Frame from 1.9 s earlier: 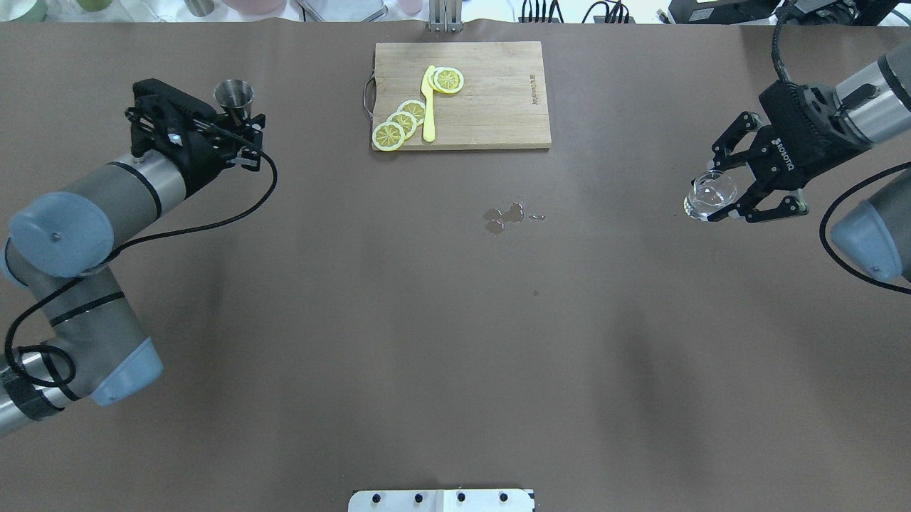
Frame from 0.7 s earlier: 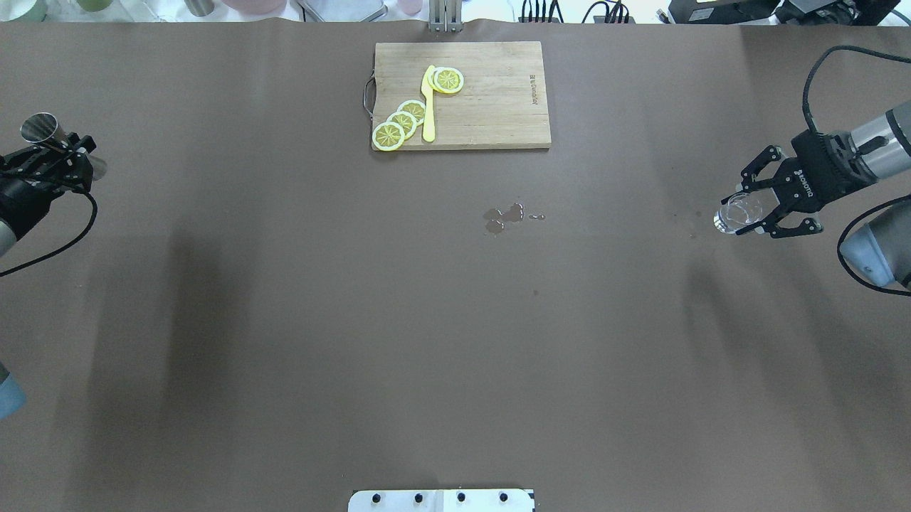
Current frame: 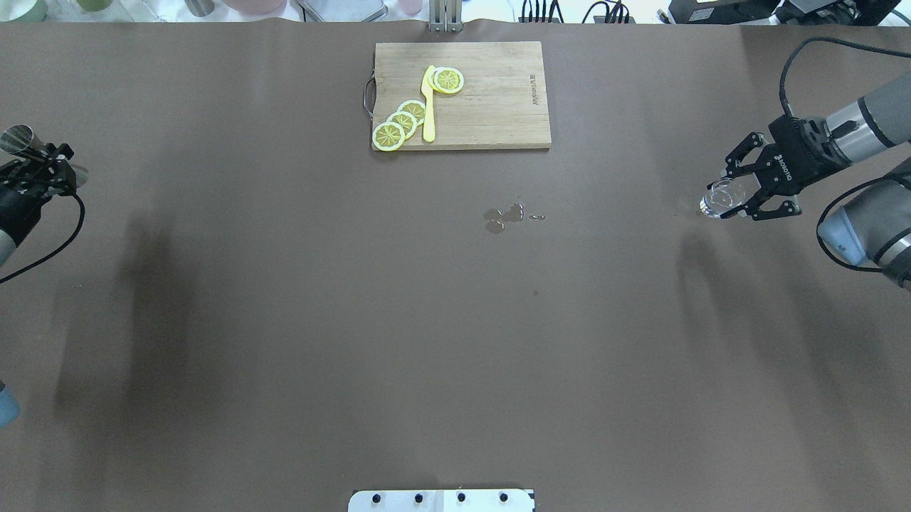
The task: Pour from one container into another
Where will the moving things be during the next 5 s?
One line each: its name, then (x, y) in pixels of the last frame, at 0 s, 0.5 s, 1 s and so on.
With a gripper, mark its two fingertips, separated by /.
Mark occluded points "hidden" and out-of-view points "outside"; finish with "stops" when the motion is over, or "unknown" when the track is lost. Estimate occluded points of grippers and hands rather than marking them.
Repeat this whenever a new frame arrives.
steel double-cone jigger: (46, 156) (52, 203) (48, 236) (55, 257) (69, 266) (74, 270) stops
small clear glass cup: (722, 199) (710, 178) (712, 179) (712, 181) (713, 188) (715, 195) (717, 198) (716, 200) (713, 202) stops
robot's left gripper: (58, 147)/(69, 147) (65, 187)/(76, 187) (57, 225)/(69, 224) (68, 244)/(80, 243) (81, 252)/(92, 251) (87, 256)/(98, 255) (85, 257)/(100, 256) (54, 261)/(102, 257) (30, 266)/(87, 262) (15, 276)/(73, 274) (10, 269)/(71, 271)
robot's right gripper: (722, 215)/(710, 190) (707, 193)/(699, 168) (711, 194)/(705, 169) (708, 196)/(702, 172) (710, 202)/(703, 177) (712, 209)/(706, 185) (715, 213)/(709, 188) (715, 213)/(709, 188) (712, 215)/(705, 190) stops

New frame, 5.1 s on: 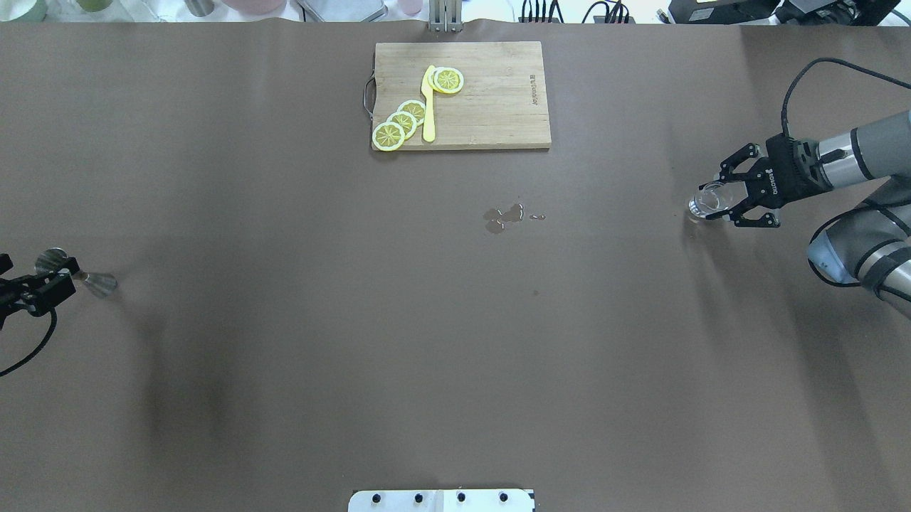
robot's left gripper: (13, 260)/(74, 263) (25, 231)/(86, 238) (12, 185)/(72, 198) outside/(4, 168) outside outside outside outside outside outside outside
robot's right gripper: (707, 215)/(701, 190) (715, 225)/(704, 178) (713, 225)/(703, 178) (708, 220)/(700, 174) (704, 217)/(698, 171) (693, 197)/(692, 153) (698, 119)/(708, 78) (733, 35)/outside (789, 20)/outside (863, 44)/outside outside

